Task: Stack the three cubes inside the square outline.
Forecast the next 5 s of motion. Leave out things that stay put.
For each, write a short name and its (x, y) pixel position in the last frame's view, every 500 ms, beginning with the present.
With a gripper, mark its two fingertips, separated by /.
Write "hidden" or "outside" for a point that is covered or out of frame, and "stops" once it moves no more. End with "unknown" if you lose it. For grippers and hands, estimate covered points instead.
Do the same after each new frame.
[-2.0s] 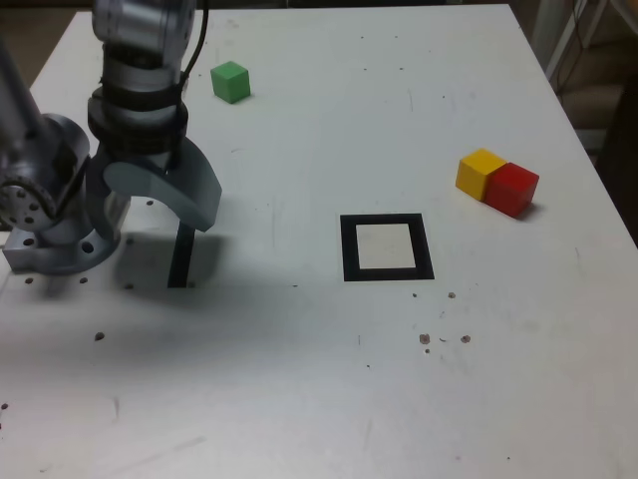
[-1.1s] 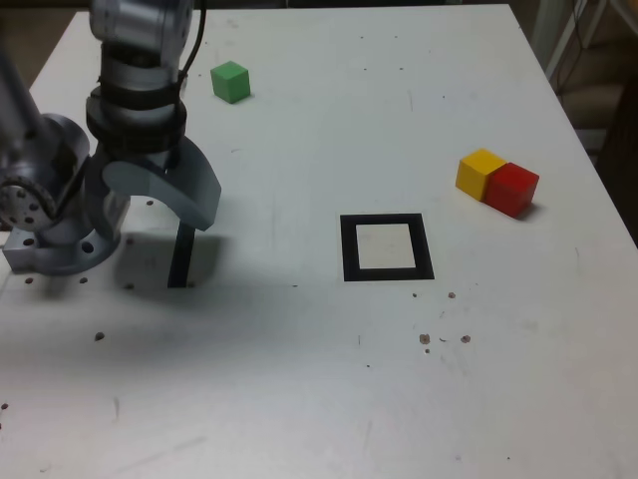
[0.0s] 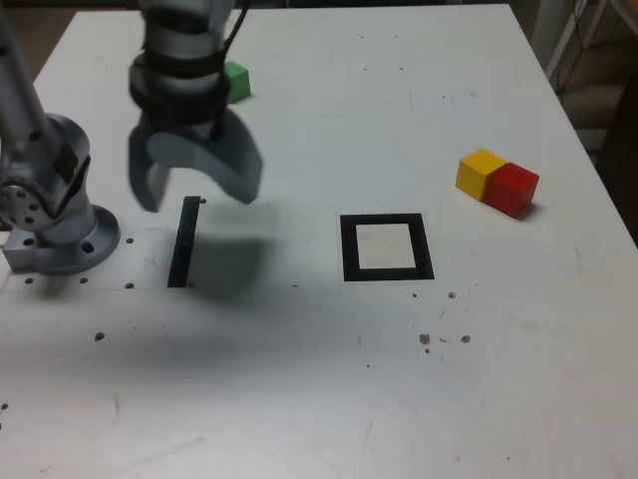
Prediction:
gripper: (250, 219)/(161, 198) (304, 209)/(215, 191) (372, 202)/(281, 183) (435, 198)/(343, 179) (514, 213)/(420, 205) (541, 192)/(458, 204) (566, 187)/(494, 208) (565, 190)/(502, 212) (559, 202)/(507, 223) (525, 212)/(505, 221) (525, 210)/(506, 218)

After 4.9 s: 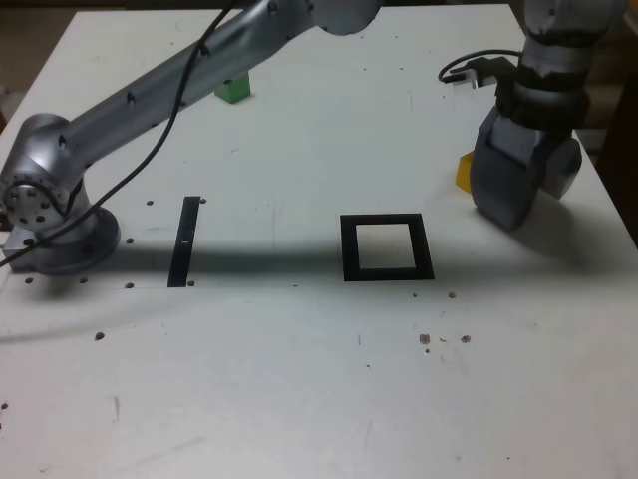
red cube: hidden hidden (491, 179) (427, 173) (380, 182) (367, 200) (376, 217) (385, 228) (384, 237) stops
gripper: (525, 210)/(506, 219) (523, 205)/(504, 214) (500, 207)/(476, 212) (434, 198)/(403, 195) (391, 216)/(359, 213) (384, 232)/(353, 229) (397, 244)/(367, 240) (422, 257)/(370, 250) (442, 266)/(356, 255) (423, 226)/(337, 221) (441, 180)/(352, 172)

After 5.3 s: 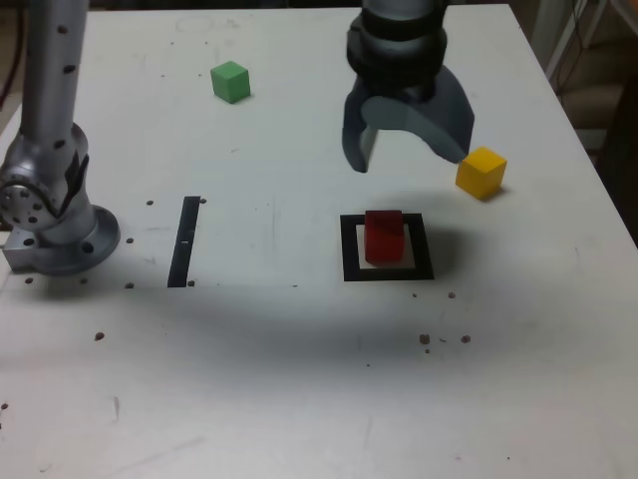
yellow cube: (480, 174) (480, 174) (480, 174) (480, 174) (480, 174) (480, 174) (478, 173) (472, 171) (458, 151) (421, 141) (386, 146)
gripper: (459, 176)/(371, 158) (510, 166)/(424, 145) (536, 155)/(455, 134) (519, 175)/(452, 134) (514, 197)/(452, 152) (505, 210)/(455, 172) (488, 190)/(463, 172) (489, 191)/(464, 173) (482, 170)/(454, 154) (446, 155)/(415, 142) (400, 161)/(367, 152)

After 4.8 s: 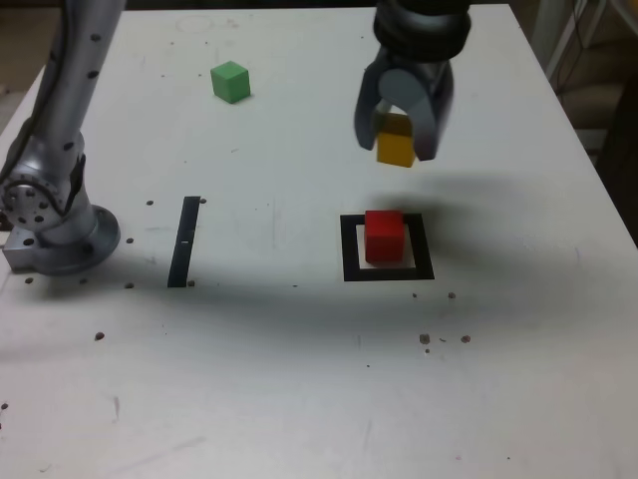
yellow cube: (397, 140) (373, 154) (378, 177) (384, 200) (385, 209) stops
gripper: (420, 157)/(387, 145) (393, 168)/(358, 160) (396, 197)/(361, 190) (403, 216)/(367, 208) (449, 228)/(361, 210) (446, 212)/(357, 197) (392, 163)/(307, 155) (329, 133)/(250, 127) (292, 96)/(220, 96) (270, 76)/(205, 79) (254, 67)/(196, 71)

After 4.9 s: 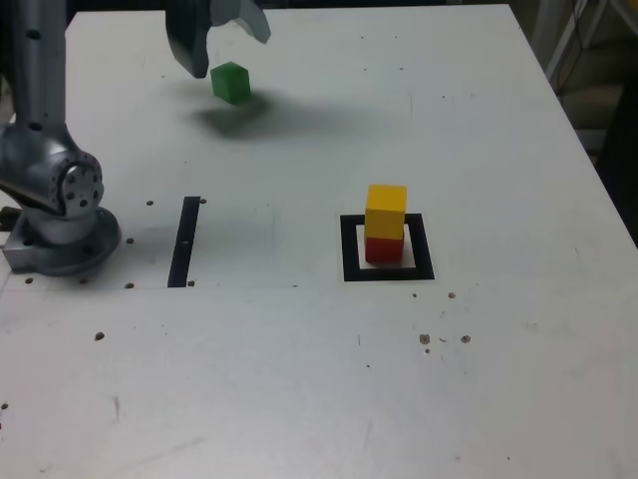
green cube: (230, 82) (230, 82) (232, 82) (235, 82) (242, 79) (253, 73) (270, 72) (295, 84) (325, 102) (361, 132) (378, 158)
gripper: (256, 65)/(197, 70) (254, 79)/(199, 81) (259, 89)/(214, 91) (238, 91)/(221, 92) (238, 91)/(222, 92) (249, 82)/(231, 82) (281, 82)/(260, 81) (304, 94)/(280, 93) (335, 115)/(308, 111) (372, 146)/(344, 140) (391, 174)/(363, 166)

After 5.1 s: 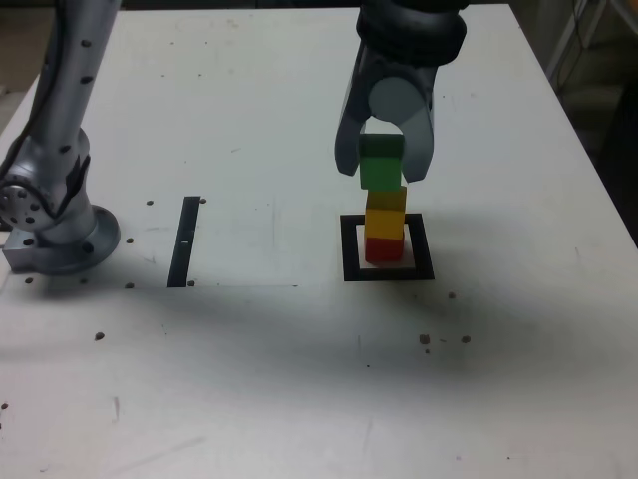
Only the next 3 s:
green cube: (381, 163) (382, 171) (381, 179) stops
gripper: (391, 176)/(363, 169) (401, 191)/(363, 180) (447, 200)/(357, 174) (434, 183)/(342, 158) (351, 137)/(256, 118) (250, 155)/(157, 137) (218, 215)/(130, 201)

